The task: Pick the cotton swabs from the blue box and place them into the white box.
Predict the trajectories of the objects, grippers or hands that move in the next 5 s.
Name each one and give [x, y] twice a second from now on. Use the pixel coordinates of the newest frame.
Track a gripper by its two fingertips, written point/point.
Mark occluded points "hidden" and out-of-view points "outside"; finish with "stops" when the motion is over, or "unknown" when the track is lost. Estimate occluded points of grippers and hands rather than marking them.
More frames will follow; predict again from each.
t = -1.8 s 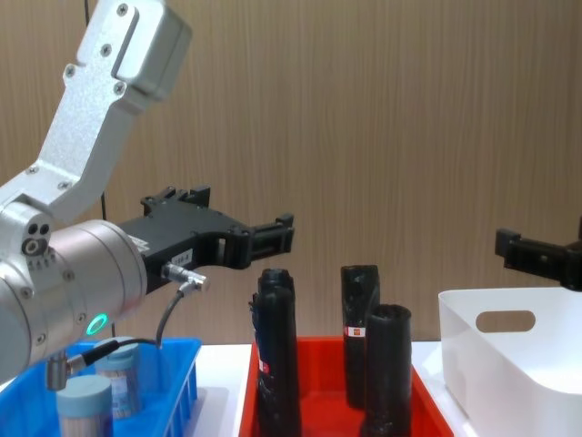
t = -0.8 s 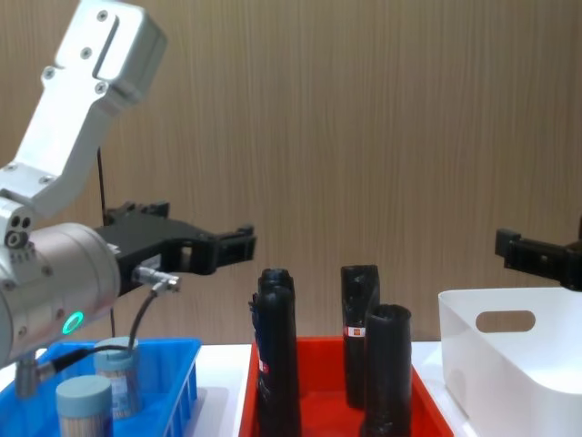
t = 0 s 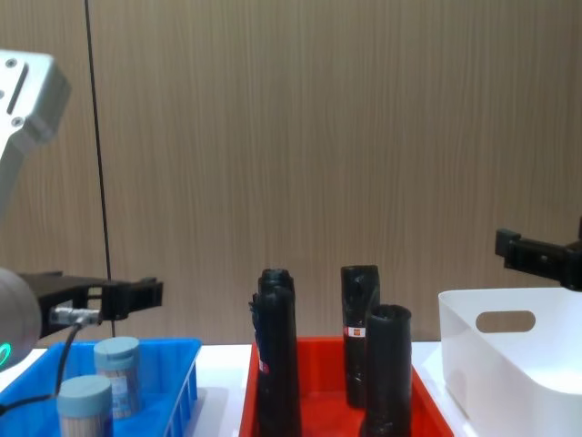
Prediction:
cotton swab jar with blue lid: [86, 420] [86, 420] [86, 420] [86, 420] [87, 420] [91, 417] [100, 407] [131, 353] [163, 300] [198, 253] [260, 250]
left gripper: [157, 293]/[56, 281] [129, 336]/[24, 331] [120, 364]/[21, 360] [122, 381]/[28, 376] [127, 395]/[41, 388] [133, 395]/[67, 388] [139, 383]/[96, 377] [169, 329]/[126, 323] [200, 276]/[157, 268] [235, 230]/[192, 221] [296, 223]/[257, 216]

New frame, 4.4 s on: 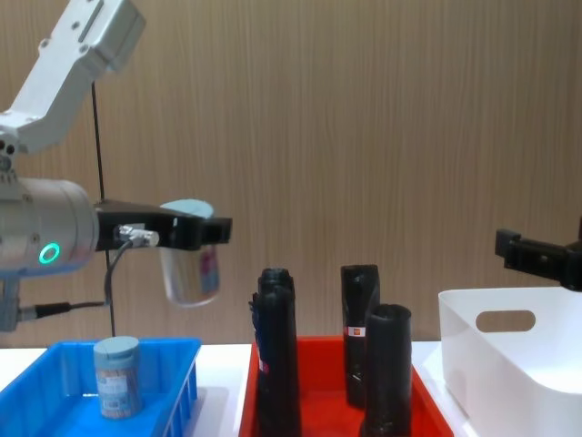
cotton swab jar with blue lid: [190, 253] [252, 251] [304, 253] [319, 276] [316, 287] [307, 289] [304, 290] stops
left gripper: [226, 230]/[183, 221] [288, 224]/[248, 217] [340, 224]/[304, 216] [357, 247]/[317, 234] [353, 259]/[315, 243] [343, 262]/[306, 245] stops
right gripper: [501, 243]/[580, 229] [501, 243]/[580, 229] [501, 243]/[580, 229] [501, 243]/[580, 229] [501, 243]/[580, 229] [493, 247]/[573, 230] [469, 268]/[542, 245] [439, 299]/[499, 269] [400, 333]/[445, 297] [364, 334]/[406, 299] [328, 336]/[368, 302]

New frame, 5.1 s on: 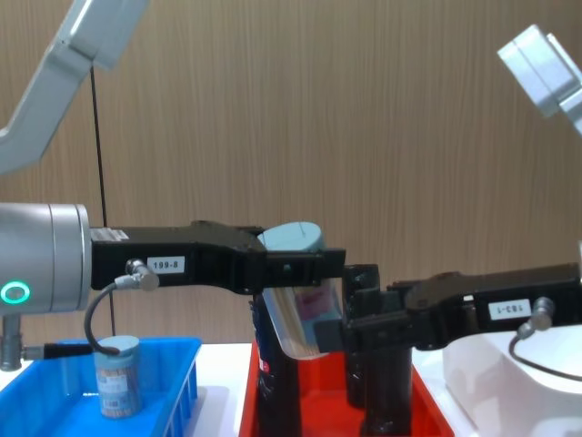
cotton swab jar with blue lid: [302, 290] [302, 290] [302, 290] [302, 290] [298, 291] [299, 289] [313, 283] [367, 274] [447, 263] [522, 255] [553, 277]
left gripper: [339, 262]/[302, 246] [339, 262]/[302, 246] [339, 262]/[302, 246] [339, 262]/[302, 246] [341, 264]/[298, 244] [345, 266]/[290, 241] stops
right gripper: [321, 336]/[360, 302] [303, 334]/[345, 301] [286, 329]/[331, 298] [271, 327]/[317, 297] [264, 326]/[301, 301] [269, 320]/[297, 301] [285, 312]/[313, 294] [340, 301]/[369, 285] [420, 288]/[452, 274] [496, 279]/[531, 267] [529, 299]/[564, 287]

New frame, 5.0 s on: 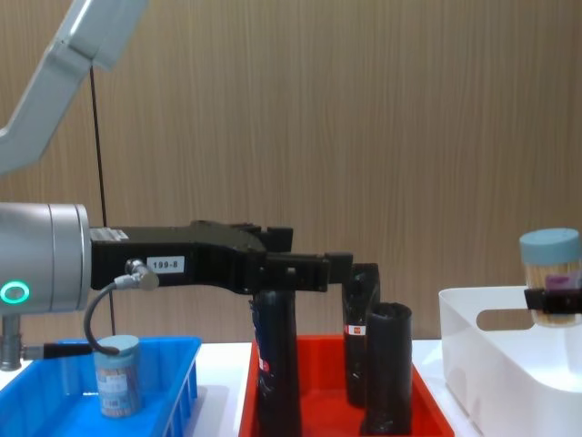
left gripper: [347, 268]/[286, 239] [347, 268]/[286, 239] [343, 267]/[279, 238] [338, 266]/[272, 236] [326, 257]/[254, 228] [310, 247]/[232, 216] [298, 239]/[216, 206] [293, 235]/[210, 203] [289, 232]/[205, 200] stops
right gripper: [529, 299]/[564, 287] [527, 313]/[578, 294] [516, 309]/[571, 288] [505, 304]/[563, 282] [495, 288]/[561, 267] [495, 263]/[571, 245] [499, 245]/[580, 230] [500, 244]/[580, 229] [500, 243]/[580, 229] [469, 270]/[544, 251] [430, 303]/[499, 278]

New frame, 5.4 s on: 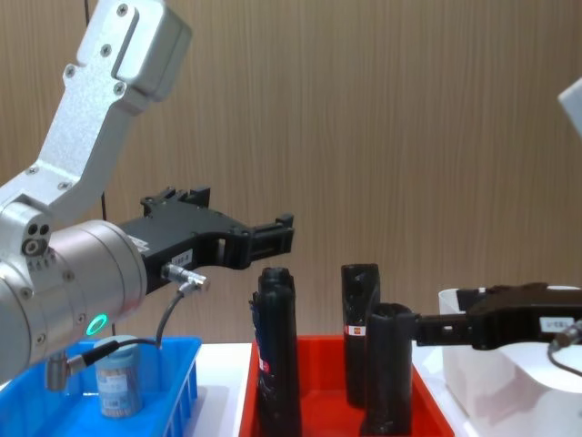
black garbage bag roll: [387, 380] [387, 380] [387, 380] [384, 378] [381, 375] [395, 343] [426, 299] [475, 248] [517, 216] [527, 270] [530, 352]
right gripper: [399, 330]/[462, 300] [383, 339]/[441, 311] [367, 349]/[419, 321] [362, 341]/[402, 321] [357, 334]/[385, 320] [373, 293]/[399, 282] [406, 244]/[432, 234] [458, 194]/[483, 186] [502, 164]/[527, 157] [509, 209]/[539, 200] [499, 231]/[547, 215]

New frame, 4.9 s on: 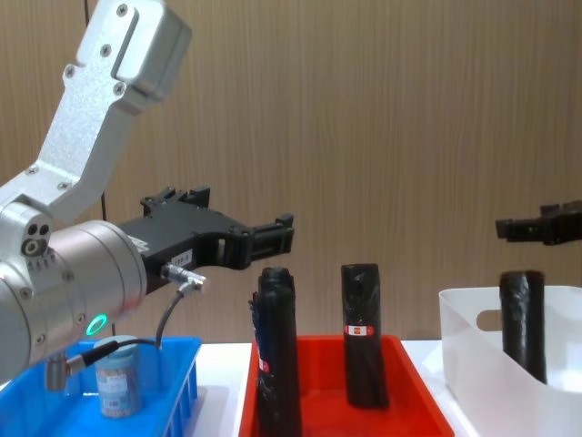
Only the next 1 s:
black garbage bag roll: [525, 341] [547, 375] [554, 385]
right gripper: [500, 229]/[545, 215] [496, 225]/[552, 205] [494, 221]/[552, 199]

